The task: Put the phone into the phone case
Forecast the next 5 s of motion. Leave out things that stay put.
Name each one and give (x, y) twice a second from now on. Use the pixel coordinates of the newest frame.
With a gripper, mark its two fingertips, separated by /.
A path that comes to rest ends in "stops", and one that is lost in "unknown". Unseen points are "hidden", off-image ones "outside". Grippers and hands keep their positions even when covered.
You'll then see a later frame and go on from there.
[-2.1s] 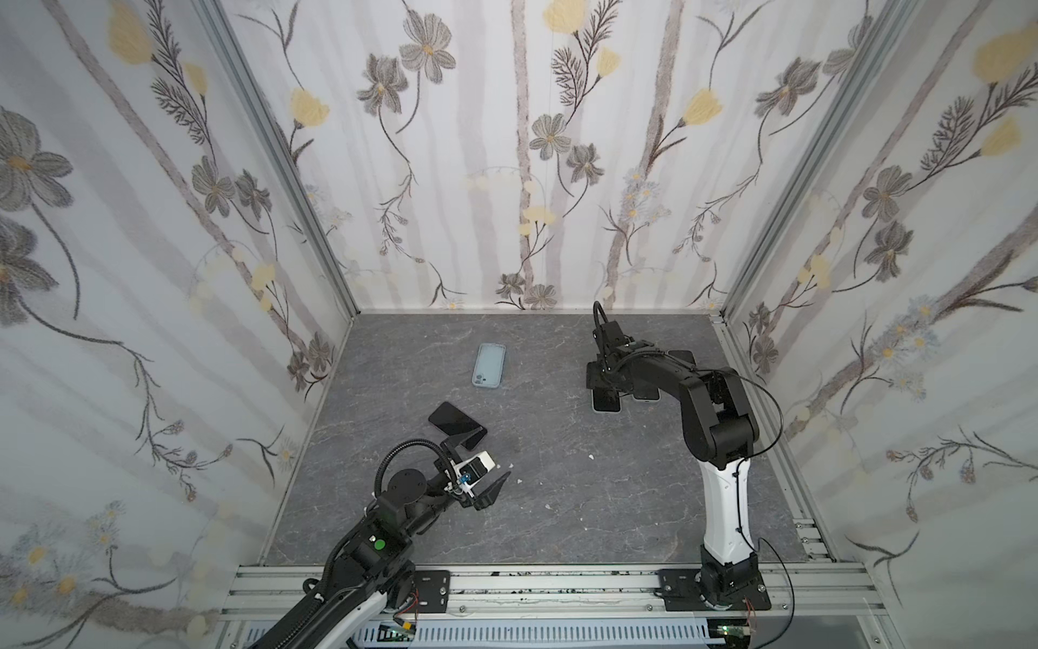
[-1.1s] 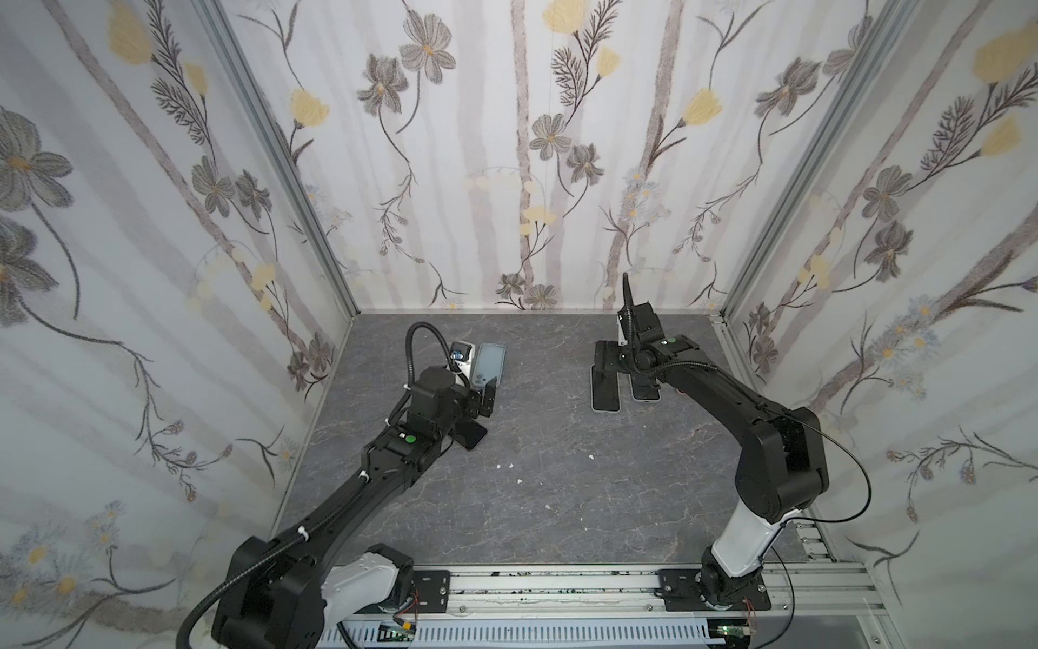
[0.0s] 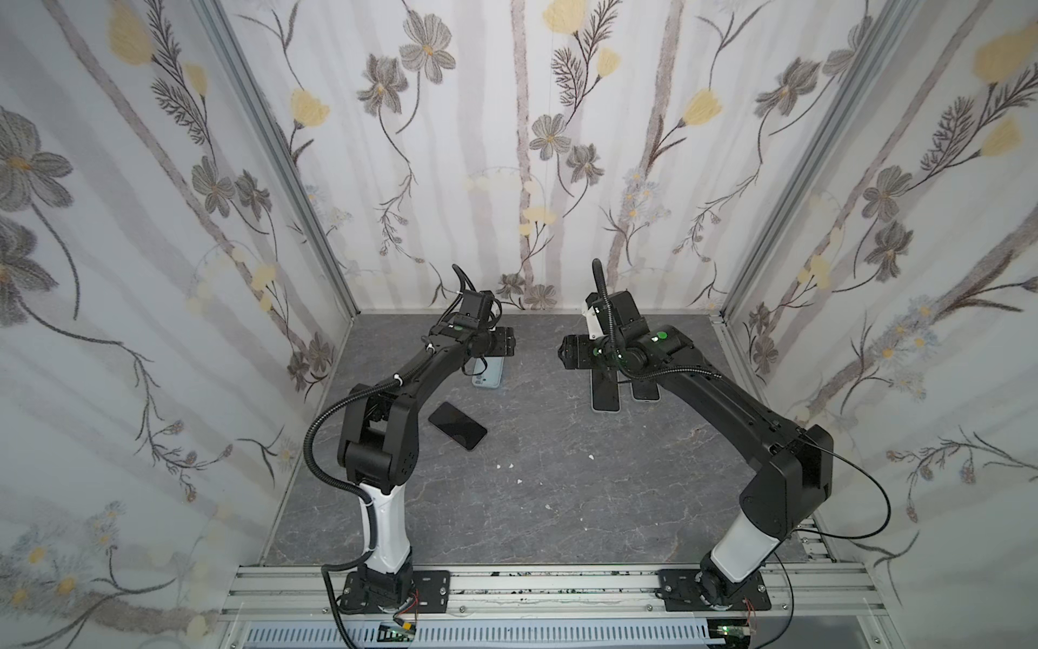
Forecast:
light blue phone case: (488, 365) (488, 365) (489, 365) (492, 366) (505, 380) (532, 430) (543, 474) (543, 478) stops
robot's left gripper: (490, 341)/(515, 341) (479, 339)/(498, 337) (480, 350)/(495, 349) (500, 358)/(513, 359) (524, 373)/(524, 373) (556, 432)/(556, 432) (560, 483)/(560, 483) (559, 485)/(563, 500) (538, 428)/(560, 470) (453, 420)/(496, 425) (421, 449)/(462, 440)
robot's right gripper: (560, 352)/(591, 352) (574, 379)/(602, 377) (587, 398)/(613, 396) (574, 390)/(599, 388) (583, 390)/(608, 388) (596, 404)/(621, 401) (599, 401)/(624, 398) (598, 396)/(624, 394) (589, 385)/(621, 382) (511, 392)/(548, 377) (465, 429)/(497, 408)

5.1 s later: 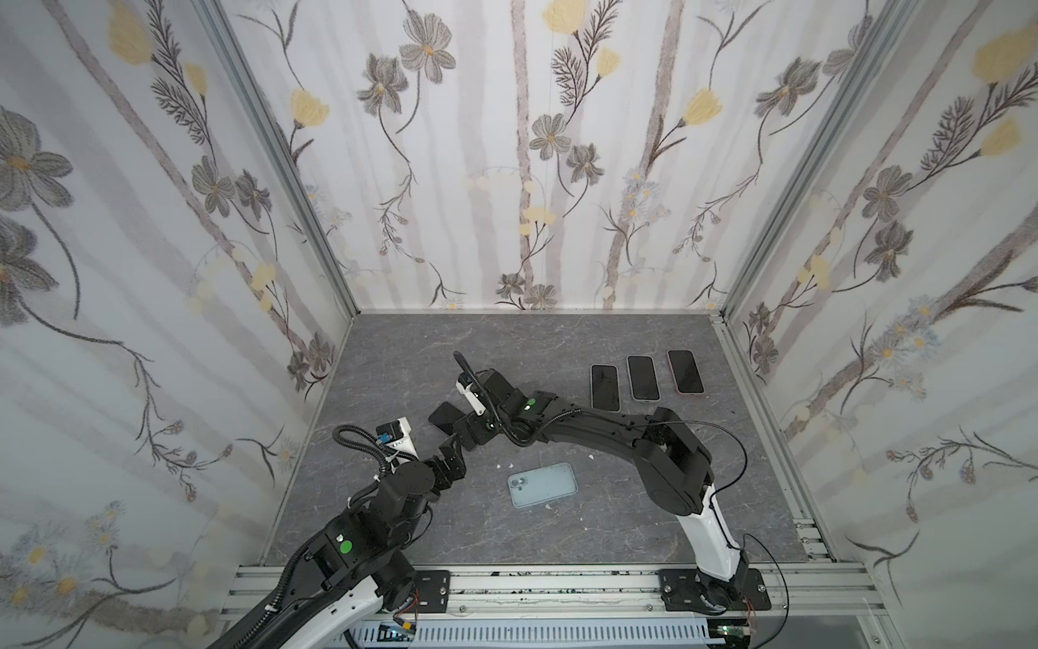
black smartphone: (457, 425) (458, 425) (459, 425) (466, 425) (500, 423) (534, 422) (532, 418) (528, 417) (522, 418) (517, 409) (512, 396)
robot's left gripper: (418, 449)/(459, 439) (411, 451)/(451, 439) (411, 451)/(451, 439) (405, 451)/(444, 438) (408, 446)/(449, 432) (444, 424)/(480, 414) (482, 402)/(509, 395) (505, 402)/(516, 398) (509, 405)/(510, 405) (493, 384)/(494, 383) (466, 355)/(467, 355)
robot's right gripper: (456, 432)/(487, 410) (447, 442)/(476, 419) (451, 438)/(475, 417) (460, 436)/(479, 419) (500, 437)/(519, 421) (529, 432)/(549, 417) (540, 426)/(559, 407) (525, 441)/(538, 416) (522, 443)/(534, 418) (527, 410)/(555, 376) (560, 370)/(582, 344)

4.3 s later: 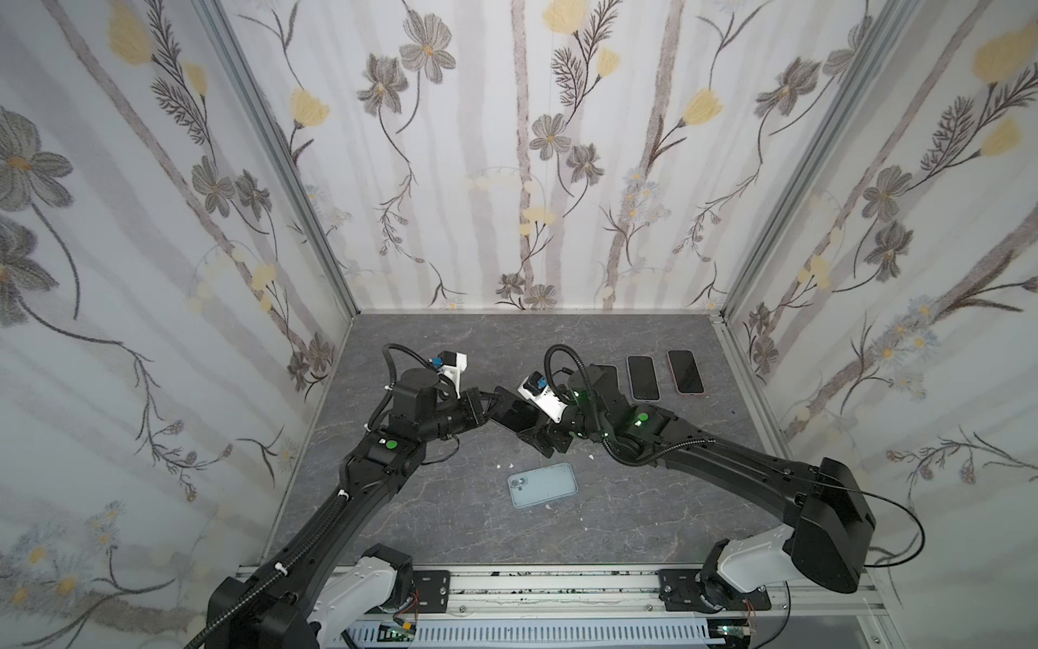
black smartphone: (519, 414) (514, 401) (509, 389) (504, 376) (526, 381) (548, 386) (553, 410) (548, 447) (543, 478) stops
robot's left gripper: (502, 398)/(503, 398) (476, 365)/(477, 365) (462, 355)/(462, 356) (462, 368)/(462, 369) (462, 372)/(462, 377) (422, 386)/(450, 376) (463, 458)/(491, 447) (492, 475)/(512, 469) (503, 480)/(518, 475) (507, 485)/(522, 480) (510, 487)/(524, 481)
robot's right gripper: (520, 435)/(539, 403) (555, 376)/(587, 348) (554, 371)/(562, 347) (536, 390)/(534, 376) (540, 386)/(540, 385) (565, 370)/(566, 369) (562, 433)/(563, 433) (558, 467)/(559, 467) (555, 475)/(556, 475) stops

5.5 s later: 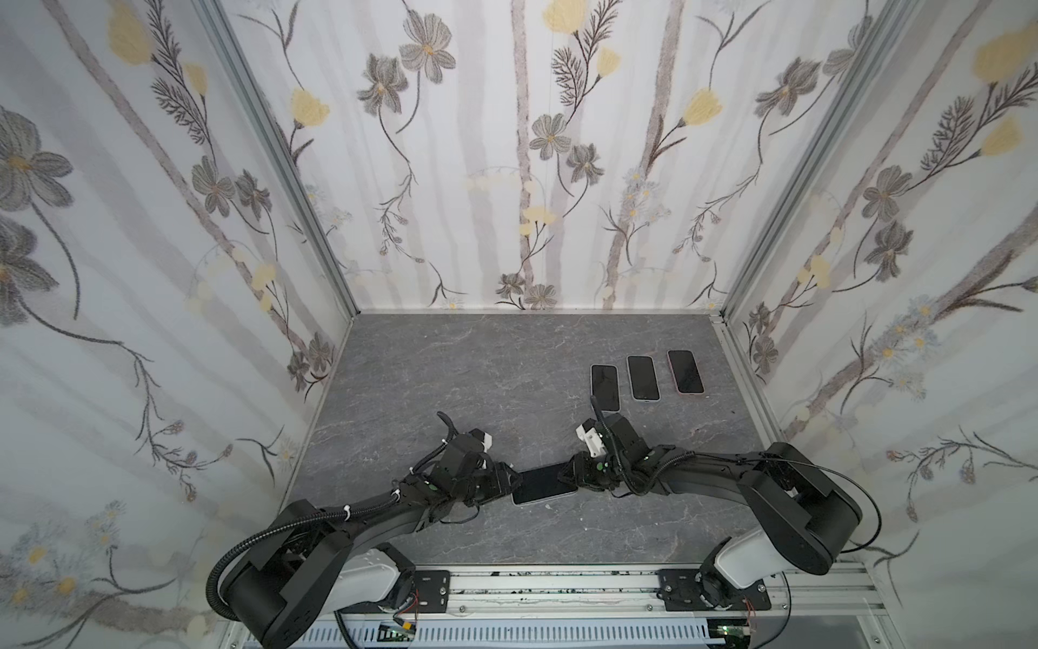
robot's left gripper: (508, 484)/(522, 478) (506, 485)/(518, 481) (508, 488)/(517, 486) (510, 492)/(518, 490) (506, 490)/(514, 488) (504, 489)/(513, 487) (505, 490)/(514, 488) (505, 490)/(513, 488) (505, 478)/(514, 477) (495, 443)/(504, 443) (491, 443)/(507, 450)
robot's right gripper: (559, 478)/(568, 481) (559, 474)/(575, 476) (571, 482)/(578, 482) (572, 488)/(573, 488) (569, 484)/(574, 483) (574, 490)/(577, 490) (573, 494)/(575, 494) (571, 495)/(573, 495) (564, 475)/(572, 473) (566, 441)/(576, 439) (575, 415)/(587, 412)

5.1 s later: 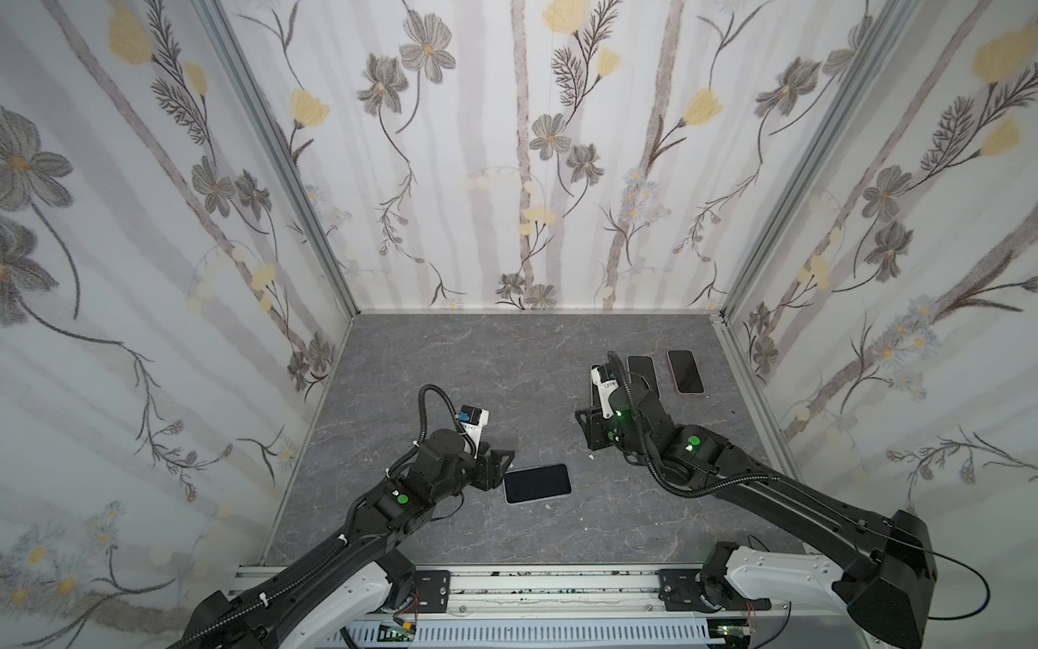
robot's left gripper: (491, 445)/(513, 454) (490, 458)/(523, 468) (499, 470)/(518, 474) (503, 480)/(516, 481) (503, 485)/(513, 486) (504, 486)/(512, 487) (504, 489)/(512, 489) (504, 486)/(512, 487) (498, 441)/(513, 444) (465, 415)/(502, 442) (470, 421)/(501, 460)
robot's right gripper: (577, 414)/(589, 411) (586, 416)/(599, 411) (580, 433)/(589, 430) (568, 456)/(576, 454) (566, 465)/(572, 463) (563, 469)/(568, 468) (564, 473)/(565, 473) (565, 469)/(566, 469) (536, 439)/(553, 420) (539, 477)/(542, 432) (542, 492)/(535, 449)

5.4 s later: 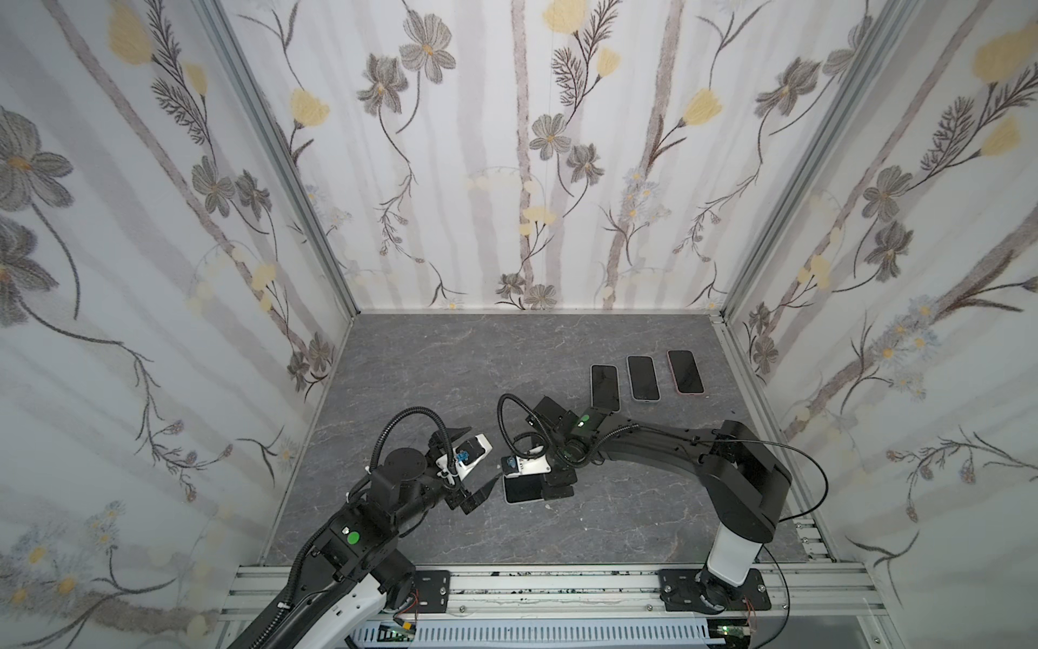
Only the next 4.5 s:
light blue phone case: (537, 484) (537, 484) (537, 484) (540, 465) (545, 423) (544, 396) stops
black smartphone: (537, 484) (537, 484) (537, 484) (540, 465) (545, 423) (544, 396) stops
robot's left gripper: (474, 431)/(500, 473) (472, 436)/(498, 478) (464, 431)/(493, 470) (440, 416)/(479, 443) (435, 412)/(477, 436) (432, 410)/(475, 431) (434, 404)/(478, 421) (442, 380)/(487, 394) (402, 373)/(445, 366) (369, 401)/(410, 389)
robot's right gripper: (544, 496)/(535, 454) (544, 505)/(536, 464) (541, 502)/(537, 467) (537, 480)/(545, 452) (537, 422)/(559, 410) (530, 394)/(557, 392) (528, 385)/(562, 385) (529, 359)/(565, 360) (651, 358)/(691, 366) (668, 402)/(706, 404)

